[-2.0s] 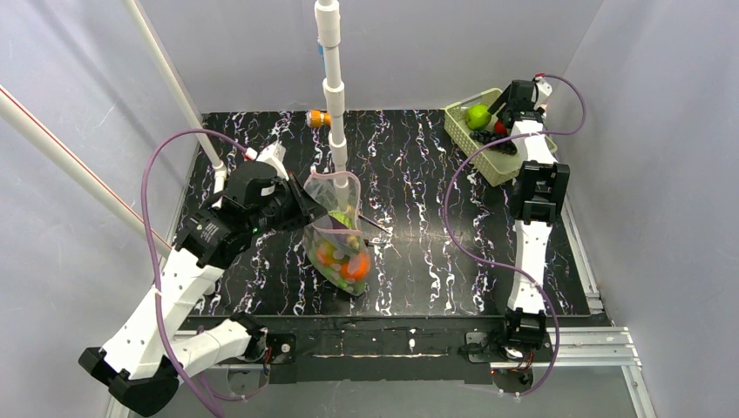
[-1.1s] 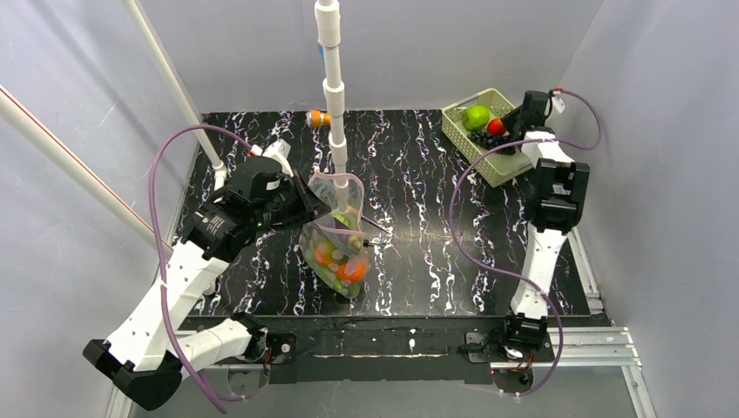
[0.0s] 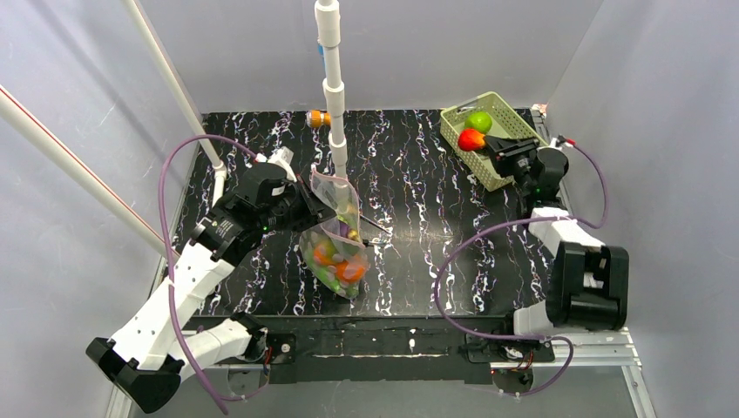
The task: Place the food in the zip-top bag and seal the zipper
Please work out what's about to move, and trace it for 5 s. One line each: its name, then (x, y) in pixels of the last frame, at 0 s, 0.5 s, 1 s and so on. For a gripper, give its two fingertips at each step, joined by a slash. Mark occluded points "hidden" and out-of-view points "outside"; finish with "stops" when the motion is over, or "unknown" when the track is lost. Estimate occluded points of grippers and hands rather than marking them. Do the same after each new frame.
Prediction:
red pear: (472, 140) (375, 149) (345, 181) (339, 193) (339, 209) (339, 207) (337, 206) (334, 200) (342, 196) (350, 203) (351, 210)
clear zip-top bag with toy food: (334, 236) (334, 236) (334, 236) (334, 236) (334, 236) (333, 236) (332, 236) (333, 232) (342, 232) (351, 234) (356, 232)
robot's left gripper: (333, 213)/(333, 213) (333, 213)/(333, 213) (334, 213)/(334, 213) (333, 213)/(333, 213) (331, 216)/(331, 216) (328, 213)/(328, 213) (325, 212)/(325, 212) (312, 215)/(329, 206) (296, 208)/(325, 217) (312, 192)/(329, 205) (317, 199)/(325, 210)
robot's right gripper: (486, 137)/(486, 144) (393, 140)/(396, 141) (349, 185)/(356, 182) (338, 182)/(347, 177) (325, 196)/(350, 177) (358, 254)/(375, 226) (344, 252)/(357, 230) (349, 222)/(349, 222) (371, 216)/(371, 216) (379, 221)/(379, 221) (382, 219)/(382, 219)

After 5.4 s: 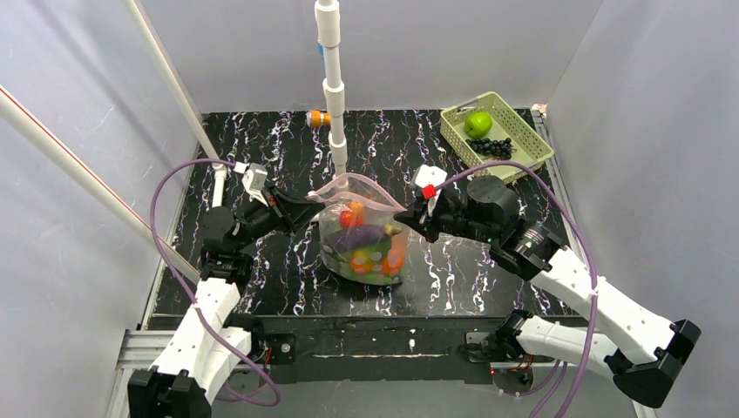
clear zip-top bag with toy food: (360, 231) (350, 223) (350, 226) (350, 227) (351, 231) (357, 234) (364, 237) (370, 239) (374, 237) stops
robot's left gripper: (321, 204)/(321, 205) (317, 207)/(317, 207) (317, 212)/(317, 212) (319, 216)/(319, 216) (320, 217)/(320, 219) (321, 217)/(325, 229) (320, 214)/(326, 228) (324, 229)/(324, 229) (325, 217)/(330, 231) (327, 229)/(328, 232) (332, 223)/(332, 223)
robot's right gripper: (394, 215)/(394, 215) (385, 214)/(403, 180) (351, 224)/(360, 182) (383, 229)/(393, 191) (388, 214)/(390, 208) (401, 214)/(401, 214) (400, 215)/(400, 215) (410, 203)/(410, 203) (410, 201)/(410, 201) (410, 198)/(410, 198) (408, 201)/(412, 191)

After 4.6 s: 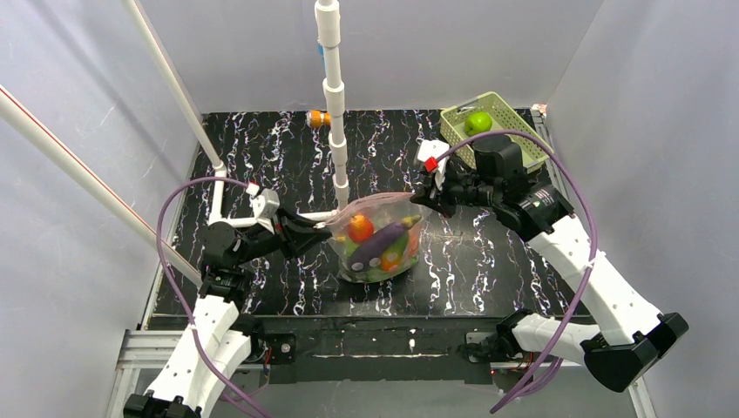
robot's right gripper: (410, 198)/(410, 198) (407, 201)/(413, 187) (346, 233)/(349, 187) (320, 238)/(314, 211) (318, 238)/(312, 215) (314, 224)/(314, 223) (336, 227)/(336, 226) (335, 218)/(335, 217) (333, 221)/(333, 221) (333, 217)/(332, 217) (358, 219)/(358, 219)

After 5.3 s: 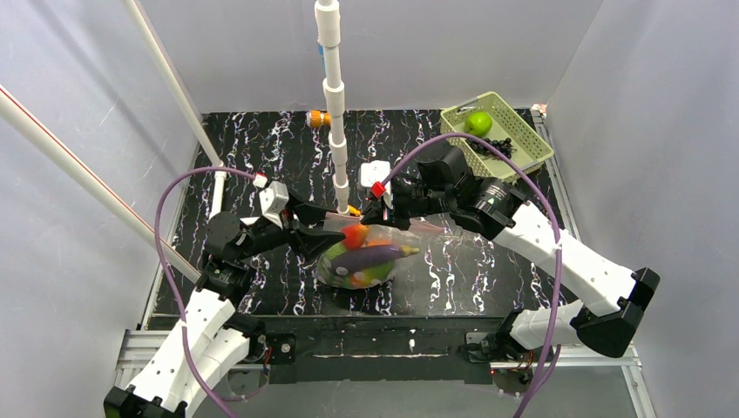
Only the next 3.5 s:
red pear: (354, 236) (353, 238) (349, 240) (341, 234) (351, 219) (396, 207) (416, 213) (419, 216)
clear zip-top bag with toy food: (371, 248) (367, 251) (362, 253) (354, 248) (362, 234) (388, 223) (411, 231) (418, 236)
robot's left gripper: (335, 214)/(342, 234) (353, 226)/(354, 228) (342, 224)/(342, 224) (326, 207)/(326, 207) (314, 194)/(327, 202) (294, 195)/(323, 207) (276, 211)/(303, 215) (258, 204)/(285, 211)
robot's right gripper: (360, 219)/(360, 219) (357, 223)/(357, 223) (382, 228)/(382, 227) (414, 230)/(414, 229) (423, 219)/(423, 219) (455, 207)/(455, 206) (457, 212)/(494, 209) (501, 183)/(540, 189)

